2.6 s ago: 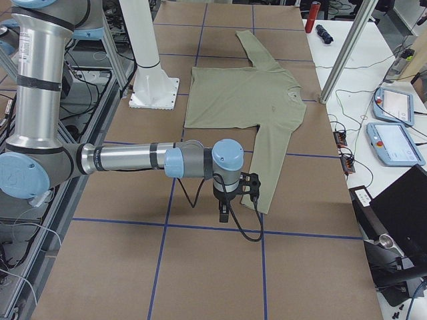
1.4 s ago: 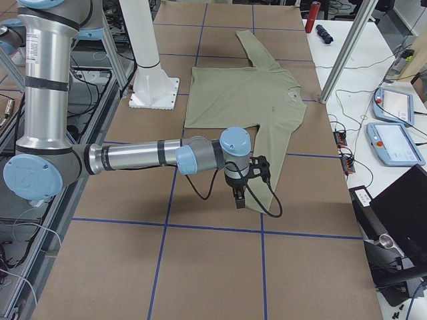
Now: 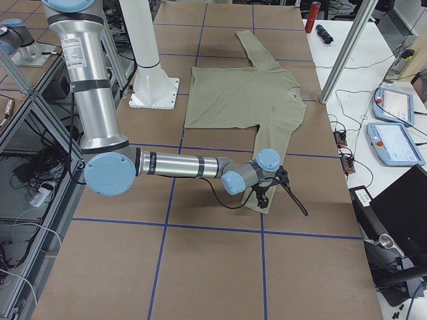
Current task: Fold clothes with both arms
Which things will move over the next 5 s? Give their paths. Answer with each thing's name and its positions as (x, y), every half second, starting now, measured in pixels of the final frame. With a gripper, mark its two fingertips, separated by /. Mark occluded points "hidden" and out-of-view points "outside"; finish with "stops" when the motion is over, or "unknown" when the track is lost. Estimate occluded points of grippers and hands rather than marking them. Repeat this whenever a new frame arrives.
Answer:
robot's right gripper: (253, 187)/(259, 205) (253, 191)/(259, 208) (253, 195)/(259, 213) (253, 198)/(258, 216) (255, 198)/(260, 216) (255, 198)/(260, 216) (255, 202)/(258, 213) (256, 205)/(257, 208) (260, 192)/(260, 193) (274, 156)/(274, 157) (283, 113)/(283, 114)

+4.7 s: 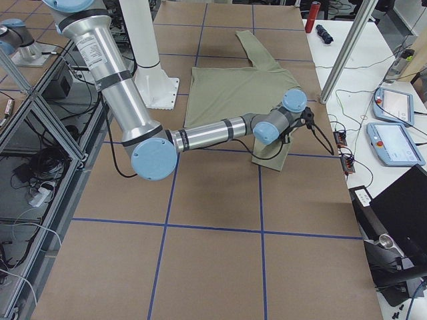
robot's left gripper: outside/(250, 4) outside/(250, 4) outside/(250, 3) outside/(250, 4) outside/(250, 4) outside/(249, 5) outside/(250, 5) (250, 6)/(249, 11) (245, 16)/(247, 21) (242, 24)/(244, 29) (241, 27)/(243, 33)
robot's right gripper: (280, 137)/(280, 138) (282, 98)/(282, 99) (275, 63)/(276, 64) (260, 58)/(260, 59) (258, 63)/(258, 64) (260, 49)/(264, 55) (257, 48)/(262, 59) (257, 60)/(260, 71) (263, 77)/(266, 88) (261, 94)/(265, 106) (259, 98)/(264, 110)

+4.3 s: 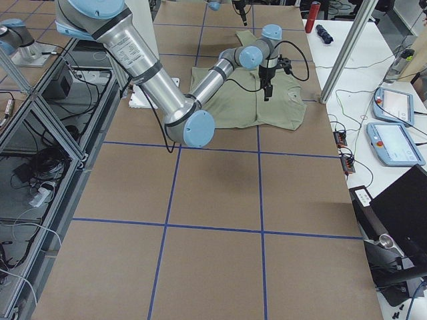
robot's left gripper: (243, 21)/(245, 26) (241, 26)/(243, 31) (241, 28)/(243, 34) (241, 28)/(243, 34) (241, 28)/(243, 34) (241, 29)/(243, 34) (241, 30)/(242, 34) (242, 33)/(243, 33) (244, 32)/(244, 32) (253, 31)/(253, 31) (268, 31)/(268, 32)
robot's right gripper: (262, 88)/(266, 100) (260, 98)/(264, 110) (258, 98)/(263, 110) (257, 97)/(262, 109) (257, 97)/(262, 109) (257, 97)/(262, 109) (257, 96)/(262, 108) (257, 96)/(261, 108) (256, 98)/(261, 110) (255, 101)/(259, 114) (256, 109)/(259, 123)

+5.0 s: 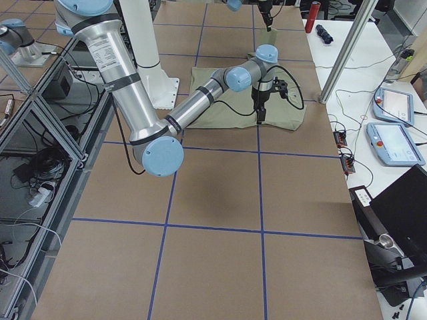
robot's left gripper: (268, 31)/(268, 32) (279, 34)/(279, 34) (274, 50)/(274, 50) (266, 74)/(266, 74) (258, 94)/(258, 94) (257, 102)/(261, 105) (256, 95)/(260, 99) (247, 73)/(248, 78) (237, 51)/(236, 58) (229, 41)/(226, 48) (226, 40)/(224, 46)
robot's right gripper: (256, 109)/(259, 123) (257, 118)/(259, 133) (256, 130)/(258, 146) (256, 131)/(258, 147) (257, 129)/(259, 146) (257, 128)/(260, 144) (255, 125)/(258, 141) (242, 114)/(243, 128) (221, 108)/(220, 122) (196, 109)/(193, 121) (190, 113)/(187, 125)

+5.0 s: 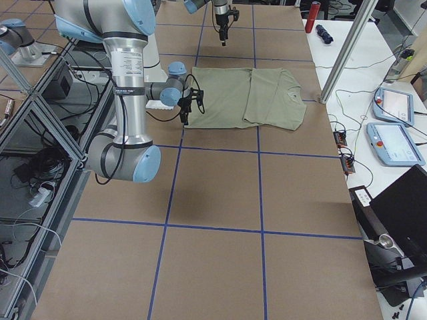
robot's left gripper: (226, 40)/(224, 46) (226, 40)/(223, 46) (225, 40)/(223, 46) (225, 40)/(223, 46) (225, 40)/(223, 46) (225, 40)/(222, 46) (225, 40)/(222, 45) (224, 40)/(222, 45) (224, 39)/(221, 45) (224, 39)/(221, 45) (219, 44)/(217, 50)
robot's right gripper: (190, 113)/(187, 125) (190, 115)/(188, 126) (191, 118)/(189, 129) (192, 118)/(189, 129) (192, 120)/(190, 128) (193, 120)/(191, 127) (193, 121)/(191, 128) (193, 122)/(191, 129) (192, 125)/(192, 125) (192, 121)/(192, 121) (192, 119)/(192, 119)

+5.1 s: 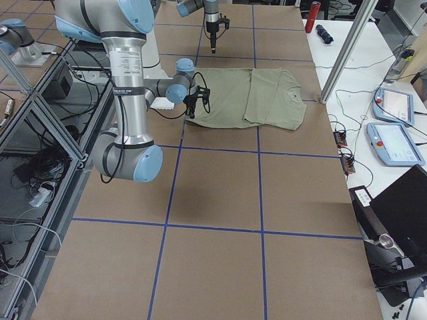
robot's left gripper: (213, 48)/(213, 54) (197, 58)/(198, 65) (196, 63)/(197, 70) (197, 66)/(197, 72) (197, 68)/(197, 72) (196, 68)/(196, 72) (196, 68)/(196, 72) (196, 70)/(196, 70) (195, 66)/(195, 66) (190, 56)/(190, 56) (176, 50)/(176, 50)
robot's right gripper: (193, 118)/(193, 118) (194, 116)/(194, 116) (194, 115)/(194, 115) (194, 115)/(194, 115) (194, 115)/(194, 115) (194, 115)/(194, 115) (194, 115)/(194, 115) (194, 114)/(194, 114) (194, 111)/(194, 111) (189, 107)/(189, 107) (175, 101)/(175, 101)

